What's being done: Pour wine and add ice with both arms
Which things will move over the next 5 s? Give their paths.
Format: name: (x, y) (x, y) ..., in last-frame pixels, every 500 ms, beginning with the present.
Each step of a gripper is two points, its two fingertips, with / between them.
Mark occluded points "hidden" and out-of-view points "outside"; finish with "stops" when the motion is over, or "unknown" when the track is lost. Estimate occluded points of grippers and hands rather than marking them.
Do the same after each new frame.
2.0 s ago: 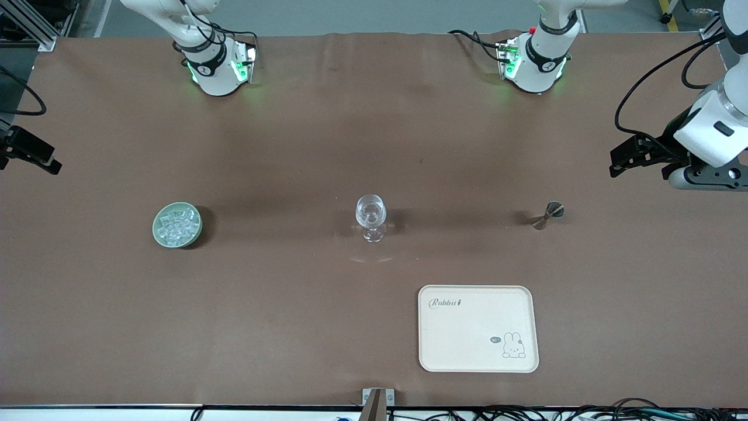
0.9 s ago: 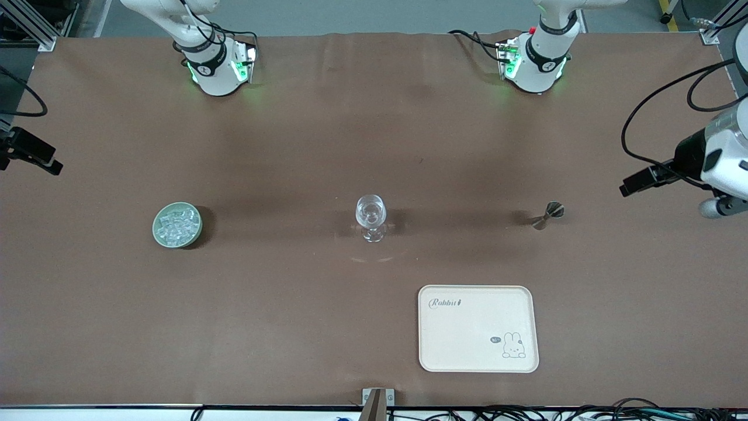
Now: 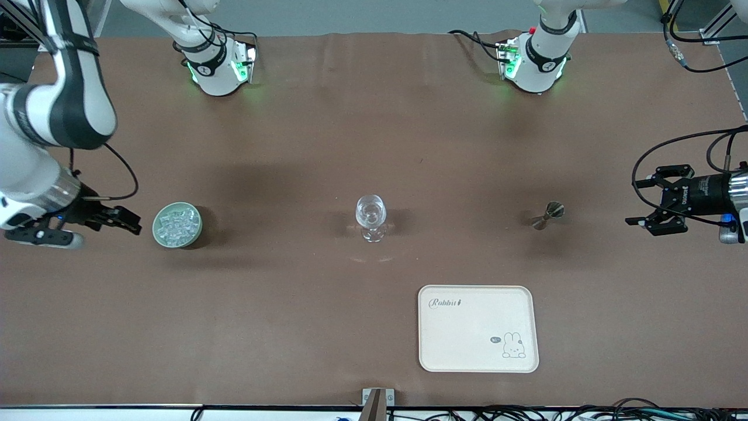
clear ice cube: (183, 227) (183, 227) (183, 227) (183, 227) (183, 227) (183, 227) (183, 227) (183, 227) (179, 224) (149, 216) (119, 208)
robot's left gripper: (626, 221)/(632, 187) (617, 233)/(612, 199) (610, 227)/(603, 197) (590, 230)/(584, 202) (579, 228)/(572, 200) (562, 229)/(554, 201) (556, 231)/(546, 203) (549, 230)/(539, 204) stops
robot's right gripper: (100, 227)/(137, 231) (139, 232)/(171, 236) (153, 234)/(182, 238) (158, 230)/(185, 233) (165, 228)/(187, 230) (169, 228)/(184, 229) (172, 228)/(181, 229) (173, 227)/(181, 228) (170, 223)/(178, 224) (152, 223)/(161, 224) (122, 216)/(132, 217)

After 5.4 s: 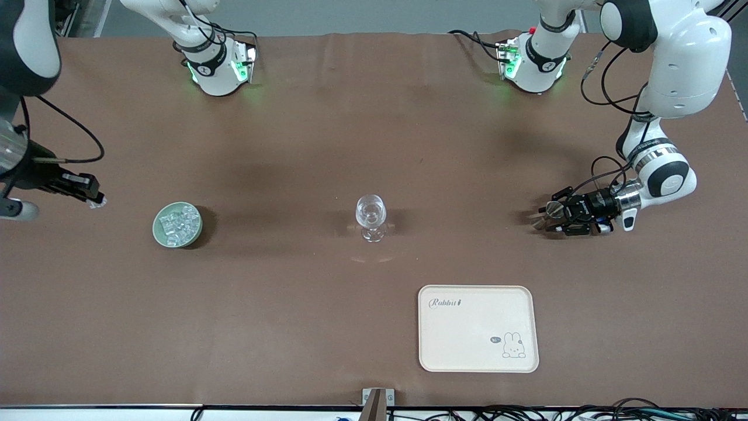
metal jigger: (548, 215) (548, 215) (550, 214) (551, 209) (543, 200) (529, 192) (485, 184) (437, 187) (404, 201) (389, 210) (386, 208)
clear ice cube: (97, 202) (72, 180) stops
robot's left gripper: (547, 229)/(539, 212) (543, 224)/(540, 217) (543, 221)/(540, 215) (549, 217)/(547, 211) (549, 208)/(548, 201) (525, 203)/(523, 196) (476, 192)/(475, 185) (434, 198)/(434, 190) (402, 212)/(402, 205) (394, 227)/(395, 219) (387, 219)/(390, 212)
robot's right gripper: (90, 198)/(101, 200) (64, 175)/(76, 176) stops

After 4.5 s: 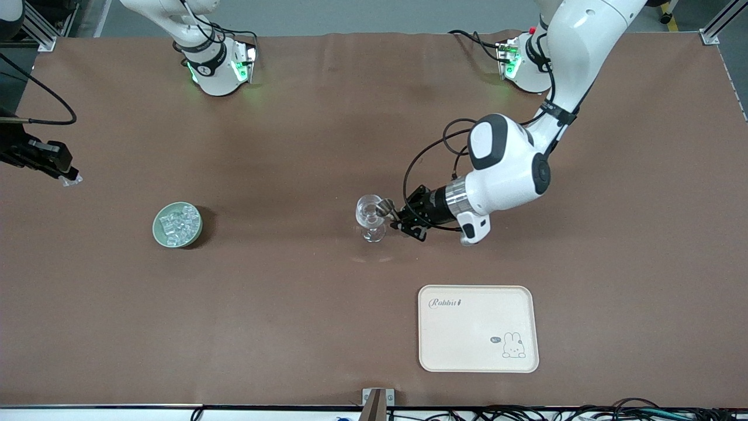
metal jigger: (388, 210) (386, 207) (392, 214) (394, 219) (394, 222) (394, 223) (395, 223) (394, 222) (392, 220) (389, 217) (403, 224)
clear ice cube: (71, 180) (71, 180) (71, 180) (71, 180) (71, 180) (71, 180) (71, 180) (71, 180) (71, 180) (71, 180) (97, 184)

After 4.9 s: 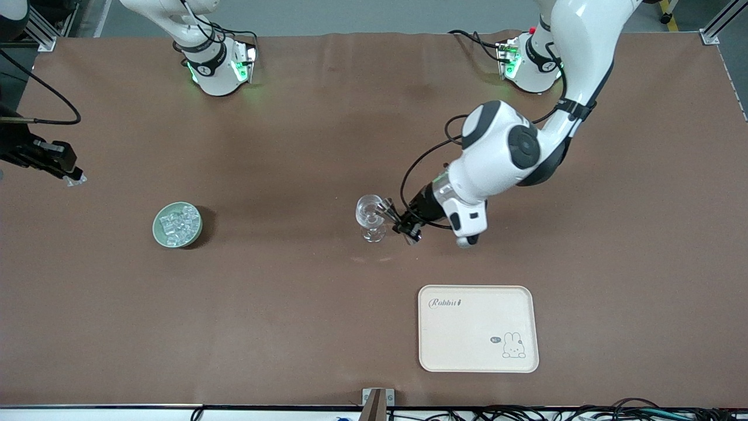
metal jigger: (394, 219) (436, 241) (474, 269) (500, 299) (510, 310) (499, 315) (485, 318) (478, 320) stops
clear ice cube: (76, 180) (169, 196) (258, 208) (332, 208) (370, 204) (374, 206) (372, 208) stops
robot's left gripper: (395, 229)/(397, 223) (433, 253)/(433, 246) (474, 279)/(474, 270) (493, 309)/(490, 301) (506, 318)/(502, 310) (489, 321)/(486, 314) (475, 327)/(472, 319) (472, 328)/(469, 320) (474, 332)/(469, 321) (491, 346)/(473, 313) (515, 339)/(499, 304)
robot's right gripper: (67, 175)/(79, 176) (138, 182)/(149, 185) (262, 205)/(272, 208) (327, 202)/(335, 206) (368, 196)/(376, 200) (369, 199)/(377, 203) (366, 201)/(374, 206) (363, 203)/(372, 208) (352, 196)/(380, 212) (282, 208)/(315, 227) (185, 202)/(224, 220)

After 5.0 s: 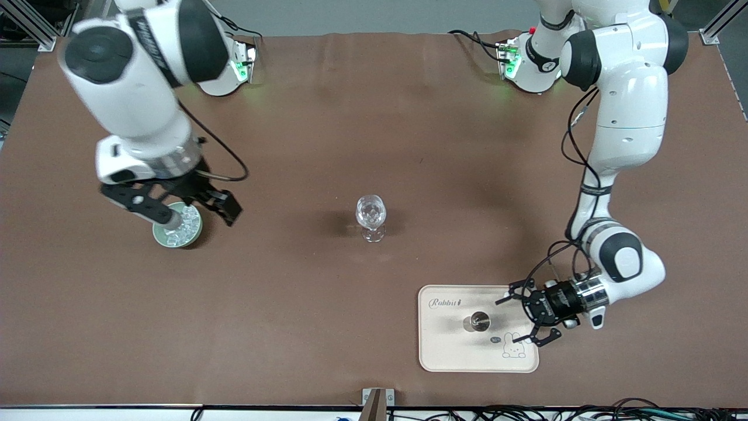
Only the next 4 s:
robot's left gripper: (512, 341)/(496, 306) (535, 317)/(528, 281) (564, 296)/(569, 265) (585, 282)/(607, 260) (593, 274)/(622, 257) (617, 256)/(658, 247) (605, 214)/(650, 212) (596, 189)/(641, 188) (600, 181)/(645, 181)
robot's right gripper: (194, 204)/(232, 222) (75, 178)/(120, 191) (10, 152)/(61, 158) (3, 148)/(53, 155) stops

